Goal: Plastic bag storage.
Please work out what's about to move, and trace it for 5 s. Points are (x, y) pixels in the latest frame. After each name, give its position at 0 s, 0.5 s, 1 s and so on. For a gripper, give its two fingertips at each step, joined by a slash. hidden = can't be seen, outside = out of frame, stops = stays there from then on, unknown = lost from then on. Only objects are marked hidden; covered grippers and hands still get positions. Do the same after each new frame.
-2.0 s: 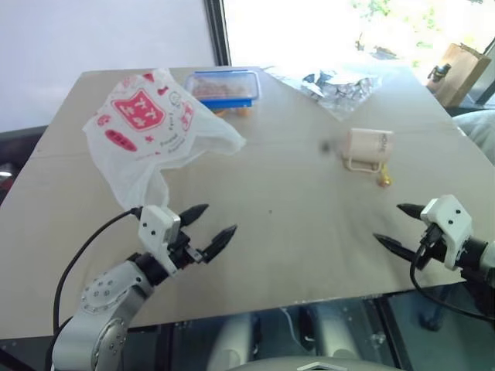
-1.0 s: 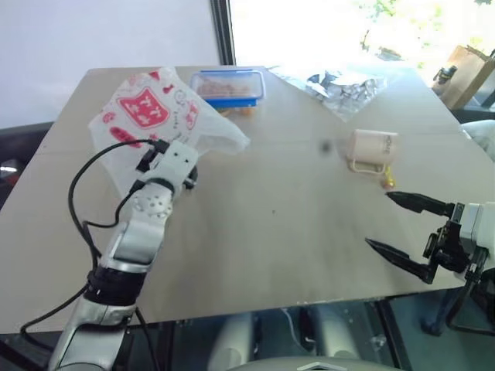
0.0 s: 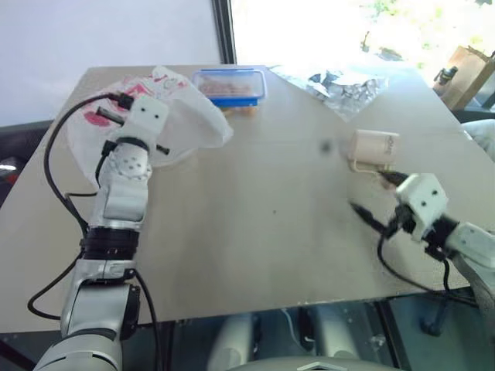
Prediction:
white plastic bag with red print: (144, 124) (152, 135) (160, 135) (186, 145) (213, 155) (213, 158) (210, 162) stops
pink HOME mug: (371, 148) (371, 148) (371, 148) (362, 148) (353, 148) (353, 148) (354, 148) (355, 145) (354, 145) (313, 161) (313, 176)
small gold bell with yellow string: (387, 179) (387, 179) (387, 176) (335, 173) (283, 170) hidden hidden hidden hidden hidden hidden
left gripper: (147, 108)/(152, 110) (162, 89)/(166, 90) (172, 87)/(176, 88) (198, 95)/(202, 96) (224, 103)/(228, 104) (215, 112)/(219, 114) (207, 116)/(211, 117) (209, 112)/(213, 114) (207, 113)/(211, 114) (202, 107)/(206, 108) (196, 108)/(200, 110)
right gripper: (377, 171)/(350, 202) (402, 180)/(376, 188) (393, 177)/(387, 179) (338, 174)/(332, 179) (283, 170)/(277, 179) (232, 147)/(237, 176) (268, 139)/(250, 169) (334, 145)/(314, 163) (336, 152)/(332, 157) (275, 170)/(272, 174) (275, 176)/(271, 196)

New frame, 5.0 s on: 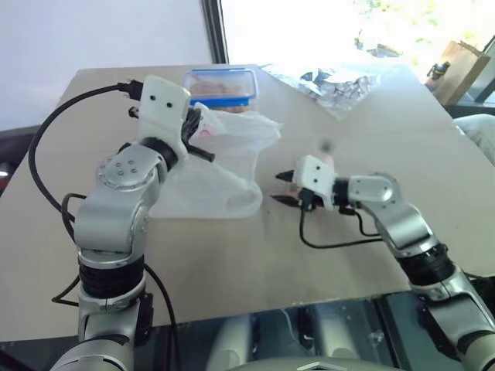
white plastic bag with red print: (207, 161) (208, 161) (208, 161) (206, 158) (205, 156) (206, 158) (200, 161) (198, 161) (195, 162) (192, 162) (190, 156)
pink HOME mug: (313, 176) (316, 179) (305, 180) (258, 162) (206, 143) (205, 147) (203, 150) stops
left gripper: (196, 108)/(200, 110) (202, 111)/(206, 112) (202, 107)/(206, 108) (203, 103)/(207, 105) (206, 101)/(210, 104) (199, 111)/(203, 114) (201, 115)/(205, 117) (209, 122)/(213, 125) (234, 202)/(247, 222) (237, 235)/(258, 248) (236, 179)/(241, 183)
right gripper: (275, 176)/(271, 196) (340, 169)/(329, 193) (323, 169)/(319, 179) (274, 155)/(270, 164) (217, 142)/(215, 149) (236, 134)/(217, 166) (277, 126)/(260, 148) (277, 122)/(274, 125) (283, 124)/(280, 128) (279, 123)/(276, 126) (283, 125)/(280, 128)

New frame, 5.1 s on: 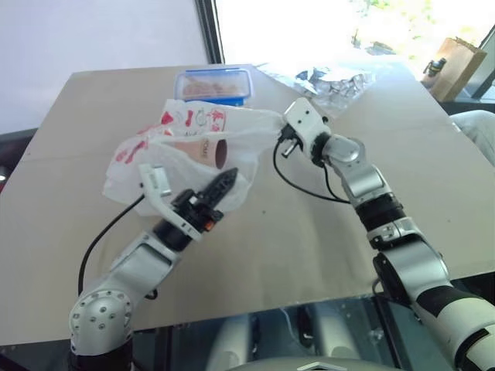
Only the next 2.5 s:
white plastic bag with red print: (189, 155) (212, 150) (240, 148) (267, 147) (274, 173) (275, 185)
pink HOME mug: (201, 152) (229, 155) (266, 158) (303, 161) hidden hidden
left gripper: (235, 168)/(237, 170) (211, 151)/(214, 153) (201, 137)/(203, 140) (190, 124)/(193, 127) (184, 184)/(198, 194) (168, 226)/(196, 246)
right gripper: (284, 125)/(281, 128) (305, 127)/(303, 130) (332, 129)/(330, 132) (359, 131)/(358, 134) (385, 192)/(372, 210) (417, 230)/(394, 265)

